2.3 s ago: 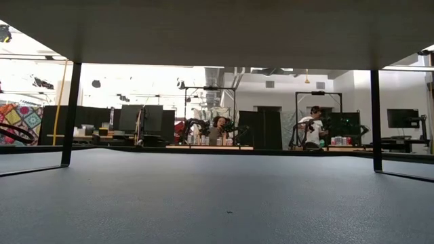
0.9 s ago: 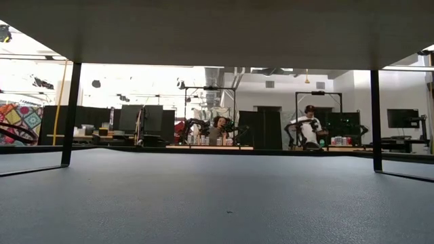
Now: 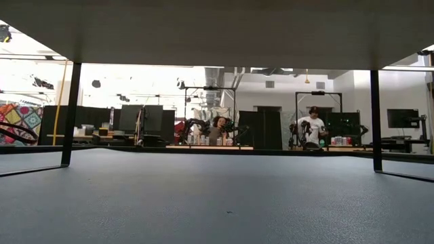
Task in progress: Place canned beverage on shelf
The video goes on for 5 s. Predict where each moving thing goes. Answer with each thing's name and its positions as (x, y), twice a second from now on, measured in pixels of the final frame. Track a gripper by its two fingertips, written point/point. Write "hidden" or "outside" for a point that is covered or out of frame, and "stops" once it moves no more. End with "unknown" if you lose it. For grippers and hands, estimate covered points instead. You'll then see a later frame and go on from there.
left gripper: outside outside outside outside outside outside outside outside (109, 53)/(106, 52) (114, 70)/(112, 68) (115, 69)/(113, 68)

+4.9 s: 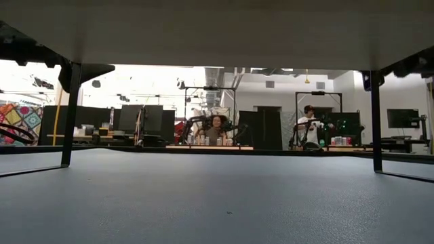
left gripper: (115, 68)/(113, 67) (115, 70)/(113, 69) (114, 76)/(112, 74) stops

